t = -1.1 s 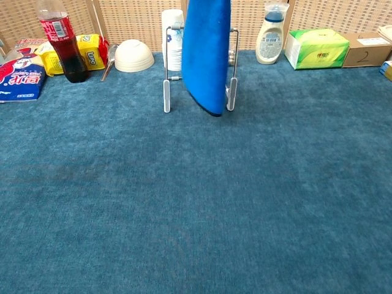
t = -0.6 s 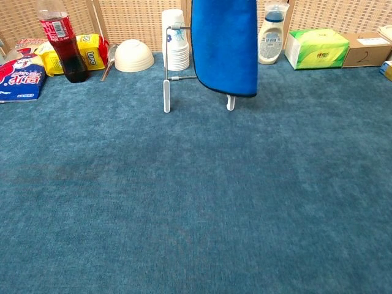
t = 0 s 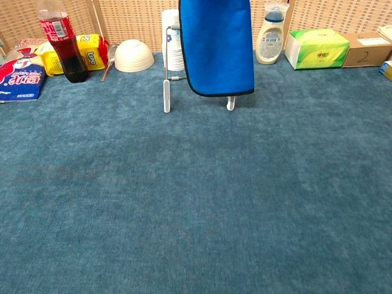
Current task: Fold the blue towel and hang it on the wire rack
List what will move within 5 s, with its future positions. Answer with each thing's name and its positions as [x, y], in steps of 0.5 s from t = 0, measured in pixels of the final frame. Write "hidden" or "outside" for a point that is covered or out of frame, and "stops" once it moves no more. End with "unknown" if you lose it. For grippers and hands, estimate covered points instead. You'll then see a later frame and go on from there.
blue towel: [216, 34] [214, 34] [212, 36] [209, 36] [206, 32] [207, 29] [196, 33] [193, 35] [198, 36] [199, 38] [198, 43]

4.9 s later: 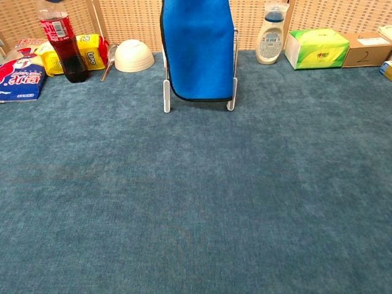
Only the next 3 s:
blue towel: [198, 39] [198, 59] stops

